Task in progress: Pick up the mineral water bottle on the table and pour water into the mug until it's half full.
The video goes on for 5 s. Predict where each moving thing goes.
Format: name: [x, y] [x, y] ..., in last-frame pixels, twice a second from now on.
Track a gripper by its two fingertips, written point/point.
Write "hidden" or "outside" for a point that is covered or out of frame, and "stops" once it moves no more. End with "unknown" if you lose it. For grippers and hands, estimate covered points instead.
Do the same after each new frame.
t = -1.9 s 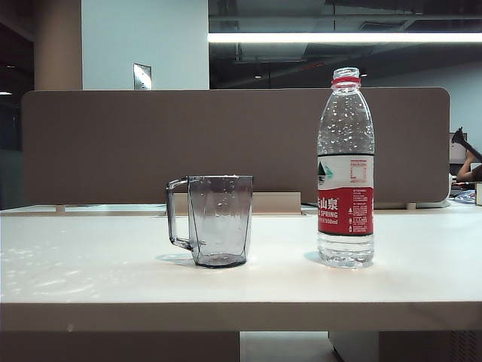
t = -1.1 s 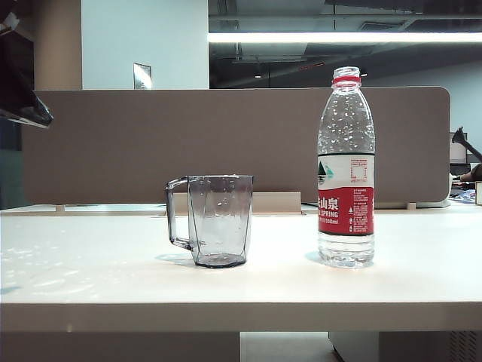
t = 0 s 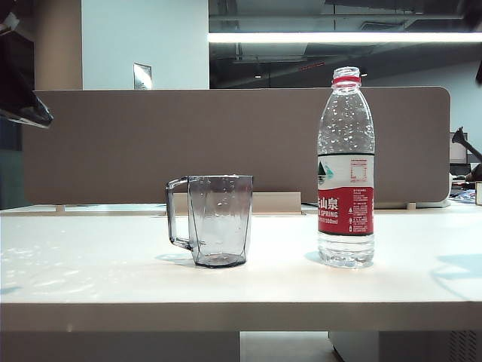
clear water bottle with red label: [346, 169] [346, 169] [346, 169] [346, 169] [345, 169] [342, 170] [334, 169] [323, 168] [315, 170] [313, 156] [313, 146]
robot's right gripper: [479, 78]/outside [456, 182]/[472, 183] [429, 194]/[448, 196] [392, 214]/[453, 217] [324, 203]/[376, 208] [303, 209]/[351, 213] [310, 206]/[338, 206] [312, 209]/[335, 197] [330, 214]/[342, 190] [336, 179]/[341, 152] [337, 161]/[340, 133]

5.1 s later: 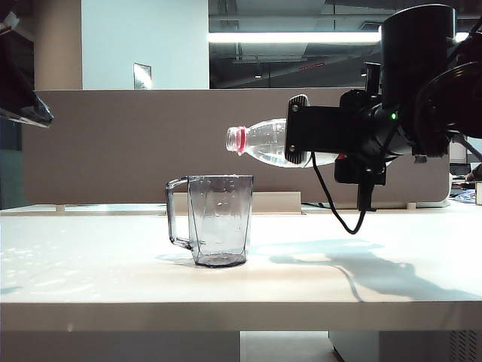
clear water bottle with red label: [313, 143] [313, 148] [314, 146] [314, 136] [309, 141] [300, 117] [314, 110] [315, 147] [309, 165] [305, 168] [307, 169]
robot's right gripper: [338, 161]/[340, 133] [339, 161]/[338, 133] [341, 156]/[337, 128] [342, 145]/[338, 117] [341, 149]/[342, 121] [311, 157]/[328, 134] [305, 156]/[333, 154] [294, 205]/[321, 208] [289, 210]/[315, 212] [279, 218]/[325, 215] [299, 216]/[357, 211]

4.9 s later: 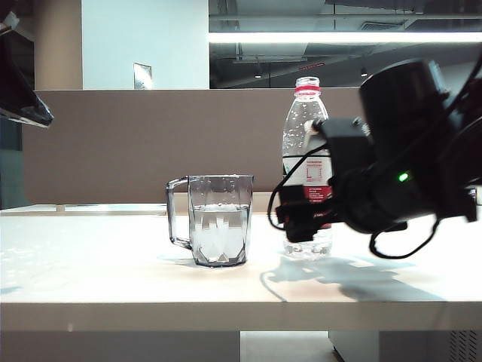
robot's left gripper: [47, 121]/[47, 121] [47, 122]/[47, 122] [47, 121]/[47, 121] [47, 121]/[47, 121] [47, 121]/[47, 121] [47, 121]/[47, 121] [47, 121]/[47, 121] [47, 121]/[47, 121] [25, 96]/[25, 96] outside outside
robot's right gripper: [286, 224]/[342, 218] [393, 186]/[394, 186] [411, 202]/[413, 201] [452, 224]/[453, 224] outside outside outside outside stops

